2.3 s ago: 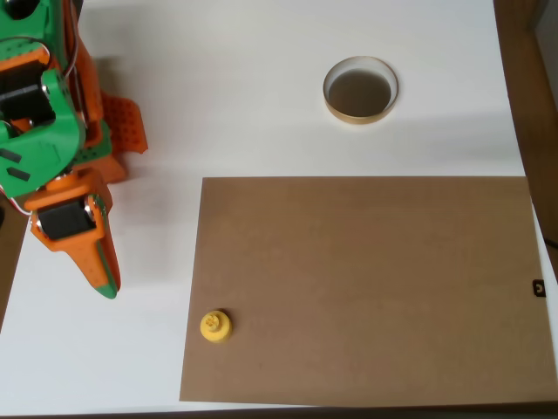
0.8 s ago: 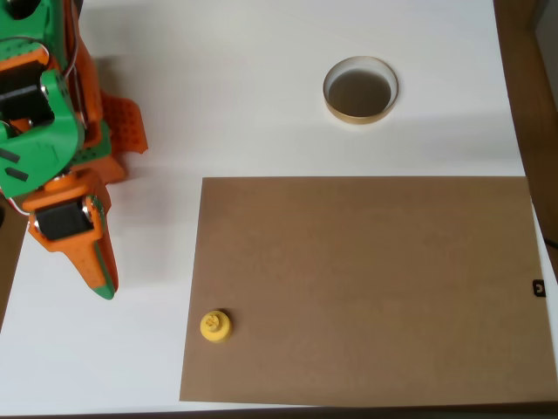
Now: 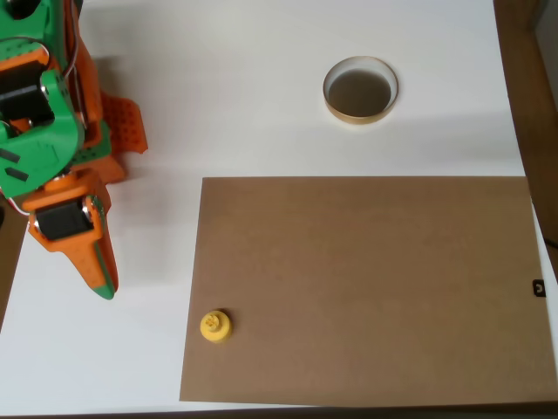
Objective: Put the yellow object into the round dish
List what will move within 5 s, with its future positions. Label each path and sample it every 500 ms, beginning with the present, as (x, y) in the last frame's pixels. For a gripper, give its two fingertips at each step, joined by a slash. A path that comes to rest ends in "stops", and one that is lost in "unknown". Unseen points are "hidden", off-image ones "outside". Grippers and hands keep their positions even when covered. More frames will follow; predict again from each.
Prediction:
gripper: (114, 296)/(114, 296) (114, 296)/(114, 296) (114, 296)/(114, 296) (114, 296)/(114, 296) (114, 296)/(114, 296) (114, 296)/(114, 296) (116, 300)/(114, 306) (130, 288)/(124, 297) (134, 296)/(139, 330) (173, 307)/(201, 360) (199, 304)/(237, 353)

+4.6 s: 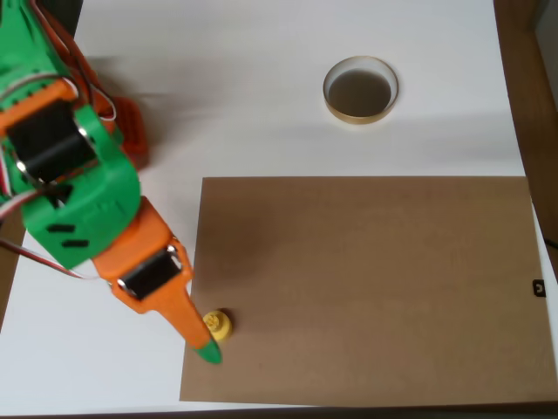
small yellow peg: (215, 326) (215, 326) hidden hidden hidden hidden (235, 264) (261, 167) (269, 103) (309, 90) (338, 83)
gripper: (182, 307)/(215, 360) (200, 302)/(237, 350) (199, 301)/(233, 346) (200, 302)/(229, 341) (207, 312)/(222, 333) (206, 315)/(217, 330) (226, 272)/(241, 282) (262, 162)/(280, 160) (256, 114)/(272, 109) (296, 100)/(311, 93) (335, 86)/(351, 79)

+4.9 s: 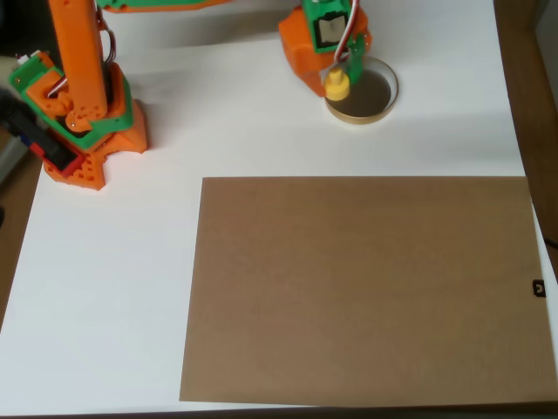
small yellow peg: (337, 84) (345, 80) (353, 81) (358, 88) stops
gripper: (328, 93)/(344, 86) (344, 76)/(359, 68) (346, 92)/(360, 85) (344, 97)/(377, 81) (322, 77)/(365, 47) (249, 133)/(301, 104) (202, 204)/(256, 197) (152, 246)/(172, 256) (128, 289)/(126, 310) (129, 293)/(125, 314) (127, 297)/(122, 320)

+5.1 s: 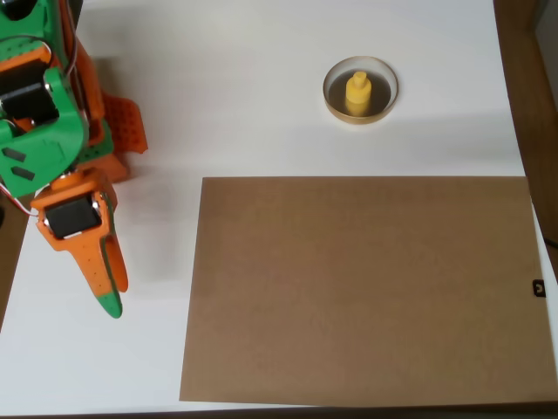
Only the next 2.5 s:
gripper: (125, 298)/(120, 317) (120, 297)/(120, 297) stops

